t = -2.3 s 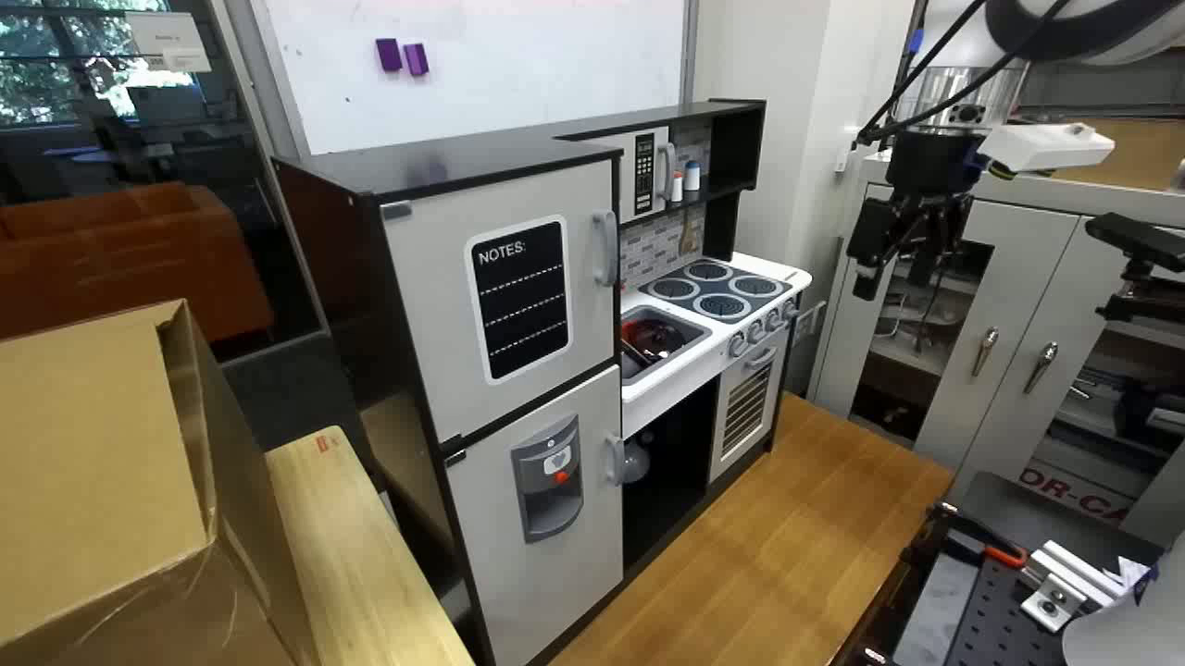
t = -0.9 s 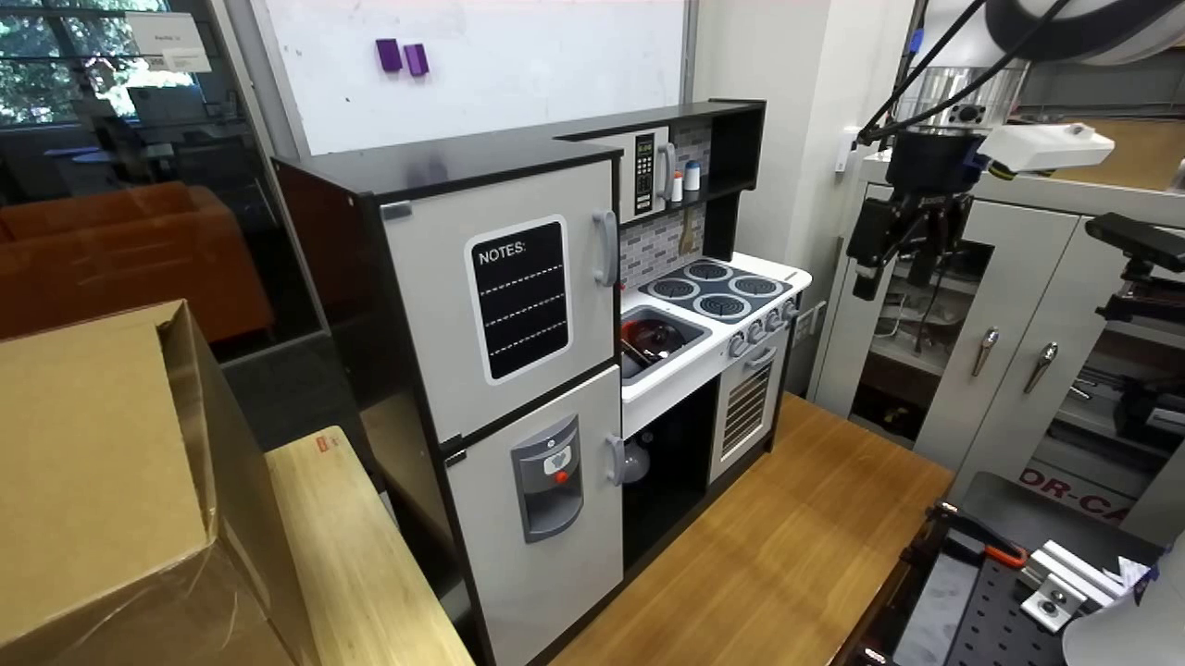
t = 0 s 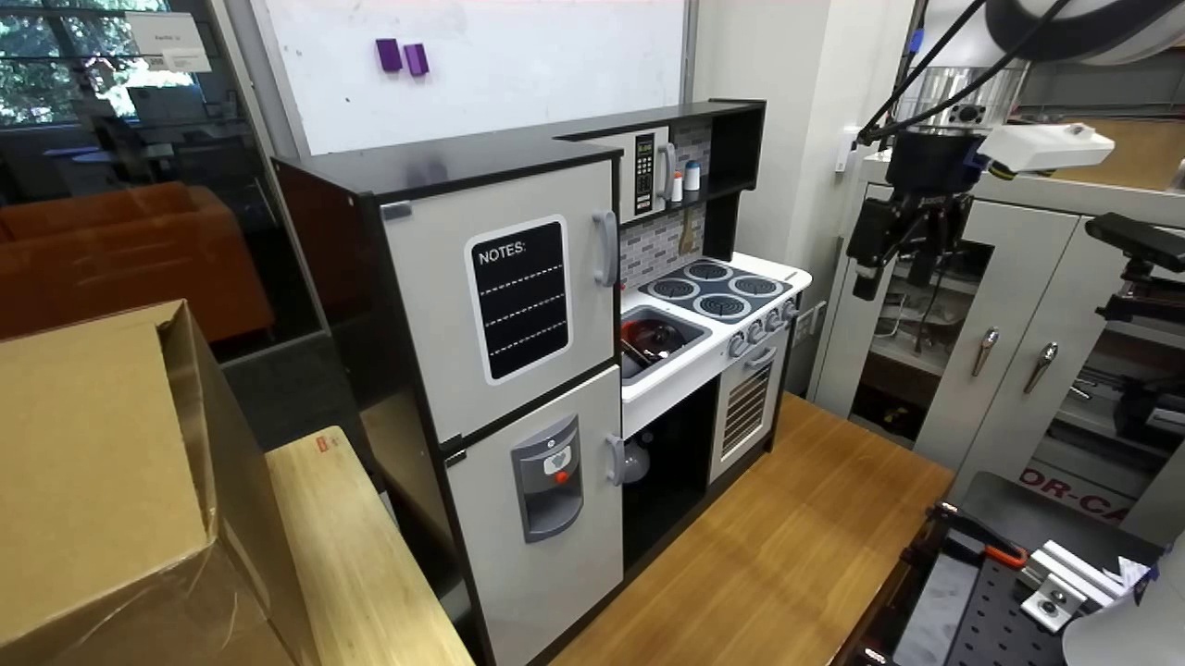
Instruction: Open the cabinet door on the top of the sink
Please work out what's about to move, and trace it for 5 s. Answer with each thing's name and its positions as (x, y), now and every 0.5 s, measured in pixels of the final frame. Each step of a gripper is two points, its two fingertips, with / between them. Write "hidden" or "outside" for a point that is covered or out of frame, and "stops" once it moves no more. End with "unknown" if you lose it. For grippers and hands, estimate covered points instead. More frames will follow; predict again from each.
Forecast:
gripper: (914, 283)/(867, 295) (906, 276)/(859, 289) (873, 247)/(827, 258) (863, 245)/(820, 258) (862, 245)/(820, 258) (855, 240)/(813, 253) (784, 187)/(745, 206) (775, 198)/(735, 217) (776, 193)/(736, 212) (760, 193)/(718, 209) (708, 163)/(665, 177)

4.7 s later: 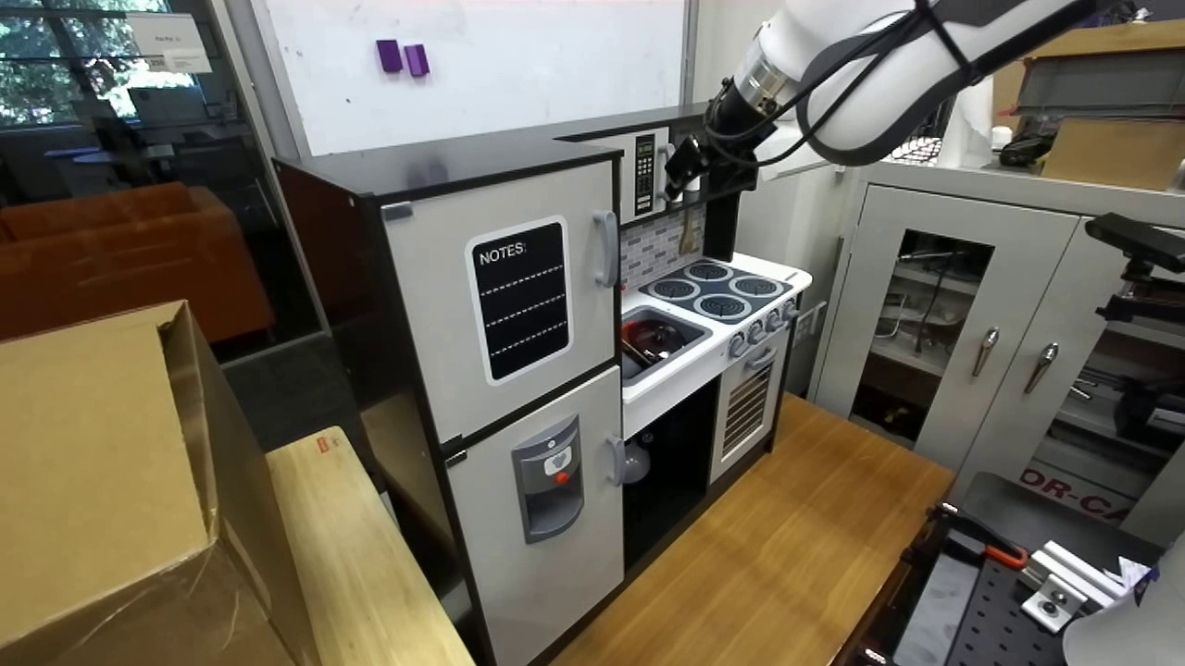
gripper: (719, 180)/(675, 194) (719, 147)/(676, 161) (715, 143)/(670, 156) (714, 153)/(669, 166) (713, 157)/(668, 170) (713, 157)/(668, 170) (713, 157)/(668, 170) (712, 157)/(667, 170) (714, 139)/(670, 153) stops

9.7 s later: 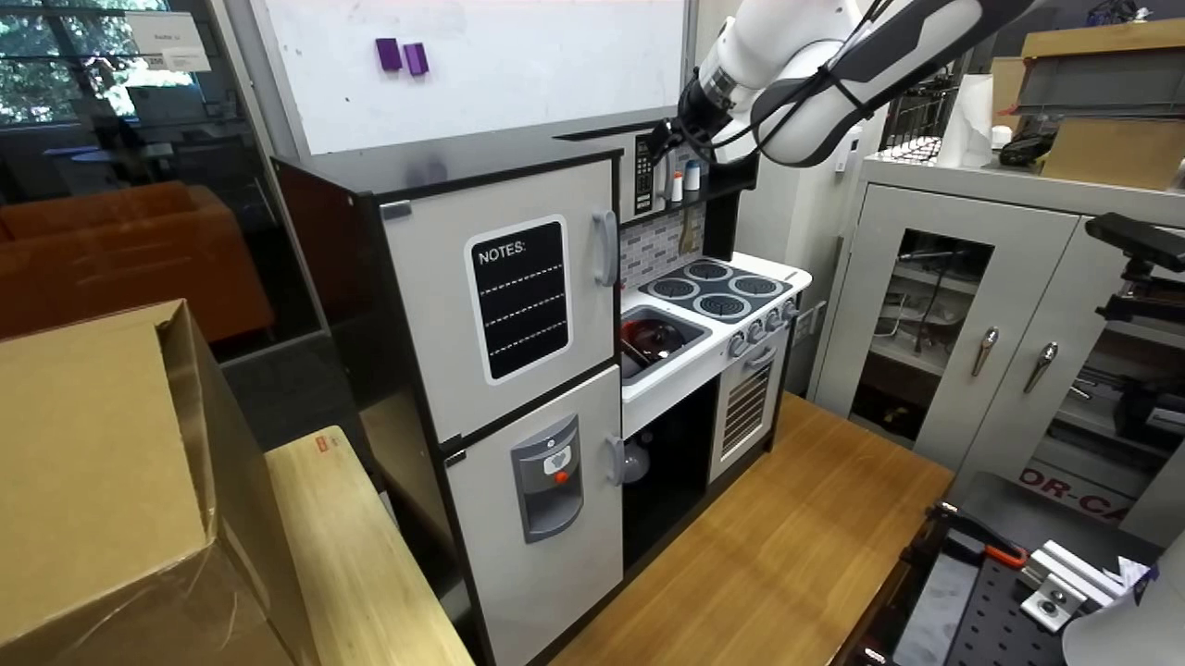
gripper: (693, 146)/(653, 161) (685, 155)/(645, 170) (681, 157)/(642, 172) (682, 157)/(642, 172) (685, 157)/(646, 172) (690, 160)/(657, 172) (675, 177)/(662, 181) (674, 177)/(666, 180) (675, 177)/(666, 180) (689, 179)/(680, 182) (712, 189)/(703, 192)

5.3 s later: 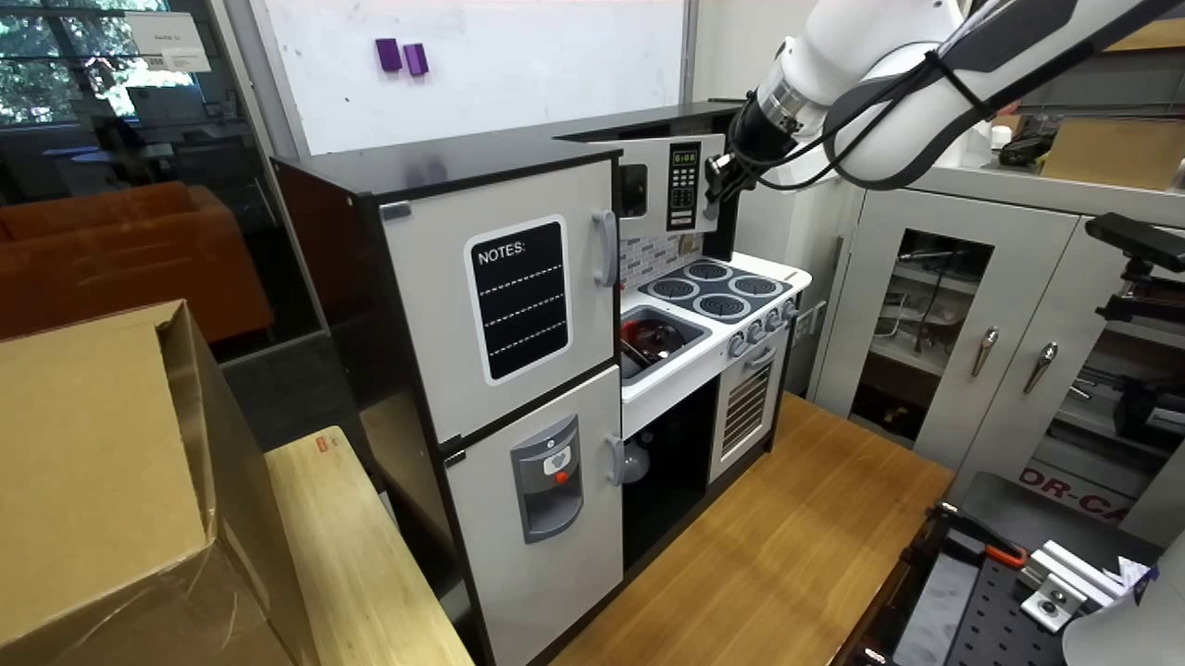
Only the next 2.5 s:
gripper: (719, 194)/(711, 197) (728, 202)/(720, 206) (744, 173)/(736, 177) (759, 156)/(752, 159) (772, 142)/(755, 150) (772, 142)/(755, 151)

